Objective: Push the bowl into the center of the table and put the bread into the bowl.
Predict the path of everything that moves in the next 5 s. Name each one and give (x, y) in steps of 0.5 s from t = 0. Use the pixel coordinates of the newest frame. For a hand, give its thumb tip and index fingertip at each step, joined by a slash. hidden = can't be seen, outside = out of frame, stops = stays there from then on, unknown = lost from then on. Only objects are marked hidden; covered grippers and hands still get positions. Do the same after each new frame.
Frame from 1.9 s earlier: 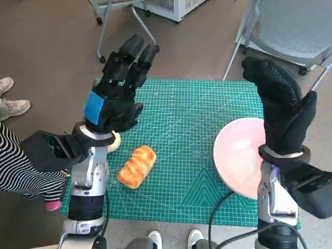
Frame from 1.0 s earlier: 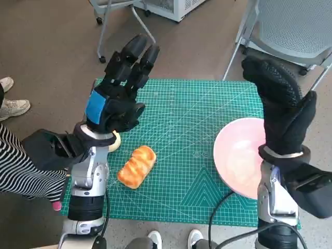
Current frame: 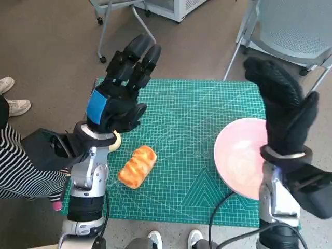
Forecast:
pink bowl: (258, 158) (258, 158) (258, 158) (258, 158) (255, 156) (246, 149) (231, 139) (215, 135) (202, 132) (194, 130) (192, 130)
left robot hand: (144, 106)/(146, 36) (143, 106)/(142, 36) (143, 107)/(143, 36) (144, 107)/(144, 36) (143, 107)/(143, 36) (141, 108)/(142, 38) (138, 110)/(137, 41) (134, 110)/(130, 43) (133, 112)/(129, 44) (132, 113)/(127, 46) (134, 113)/(127, 47)
right robot hand: (315, 94)/(266, 63) (331, 101)/(319, 66) outside outside outside (317, 131)/(293, 118) (301, 116)/(277, 104) (287, 103)/(262, 93) (273, 94)/(248, 85) (266, 86)/(240, 78) (276, 79)/(247, 67)

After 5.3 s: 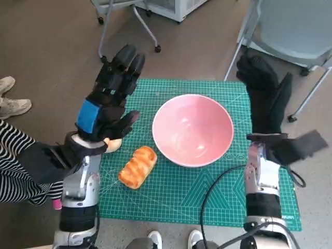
left robot hand: (137, 113)/(131, 47) (145, 109)/(142, 39) (148, 108)/(148, 35) (142, 112)/(143, 43) (129, 122)/(130, 60) (122, 146)/(120, 90) (126, 170)/(124, 115) (134, 178)/(131, 128) (142, 179)/(139, 134) (149, 179)/(146, 139) (147, 175)/(148, 144)
right robot hand: (289, 75)/(256, 58) (297, 79)/(253, 55) (297, 82)/(249, 57) (296, 83)/(249, 58) (297, 85)/(250, 58) (296, 86)/(250, 59) (294, 86)/(248, 61) (294, 86)/(248, 61) stops

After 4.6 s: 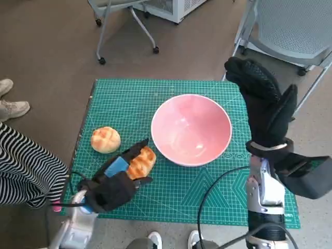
long ridged bread loaf: (137, 167) (137, 167) (135, 170) (131, 169) (131, 164) (135, 155) (145, 132) (171, 118) (192, 114) (196, 123) (187, 133)
left robot hand: (151, 179)/(147, 141) (147, 174)/(148, 144) (143, 174)/(147, 150) (139, 173)/(143, 152) (137, 169)/(141, 151) (141, 163)/(147, 145) (152, 145)/(161, 126) (176, 135)/(189, 116) (196, 130)/(210, 113) (201, 133)/(215, 117) (190, 138)/(212, 99)
right robot hand: (294, 87)/(248, 62) (294, 89)/(250, 64) (294, 90)/(250, 65) (294, 90)/(250, 65) (295, 90)/(250, 65) (296, 90)/(251, 65) (297, 91)/(254, 66) (300, 94)/(257, 68) (303, 96)/(259, 70) (305, 97)/(262, 70) (306, 97)/(263, 70)

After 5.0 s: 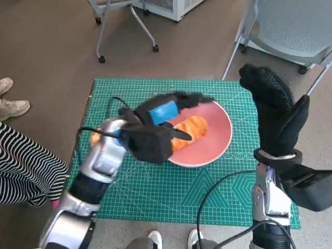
round bread bun: (106, 139) (106, 139) (106, 139) (106, 139) (106, 139) (106, 139) (106, 139) hidden (105, 139) (111, 118) (140, 115)
left robot hand: (190, 138)/(212, 99) (158, 130)/(176, 82) (123, 125)/(138, 70) (95, 135)/(113, 83) (92, 143)/(113, 96) (99, 147)/(120, 106) (102, 151)/(121, 118) (104, 147)/(120, 126) (99, 149)/(117, 127) (105, 132)/(125, 105) (130, 128)/(156, 100)

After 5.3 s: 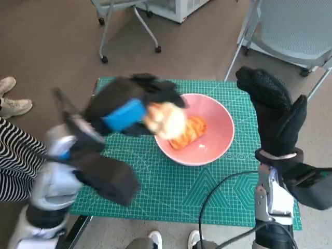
round bread bun: (165, 120) (195, 130) (195, 141) (203, 143) (207, 144) stops
left robot hand: (153, 132)/(184, 105) (181, 140)/(213, 119) (184, 152)/(216, 128) (186, 153)/(217, 113) (180, 118)/(194, 51) (157, 93)/(155, 14) (135, 85)/(127, 0) (132, 88)/(126, 0) (138, 91)/(132, 2) (145, 96)/(142, 7) (150, 102)/(143, 11)
right robot hand: (303, 97)/(259, 72) (305, 97)/(261, 71) (310, 100)/(266, 73) (313, 101)/(269, 73) (319, 93)/(271, 66) (327, 79)/(276, 49) (331, 64)/(280, 32) (331, 59)/(280, 26) (331, 59)/(280, 26) (331, 59)/(280, 28) (331, 62)/(279, 32)

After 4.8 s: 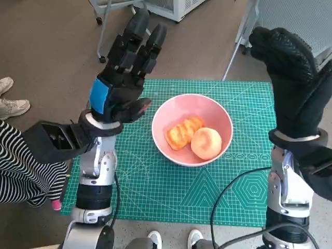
left robot hand: (149, 101)/(144, 11) (153, 103)/(143, 11) (158, 105)/(147, 17) (158, 106)/(147, 19) (156, 106)/(145, 19) stops
right robot hand: (331, 61)/(280, 31) (330, 64)/(279, 34) (329, 65)/(278, 34) (326, 66)/(275, 36) (319, 67)/(270, 38) (316, 67)/(267, 38) stops

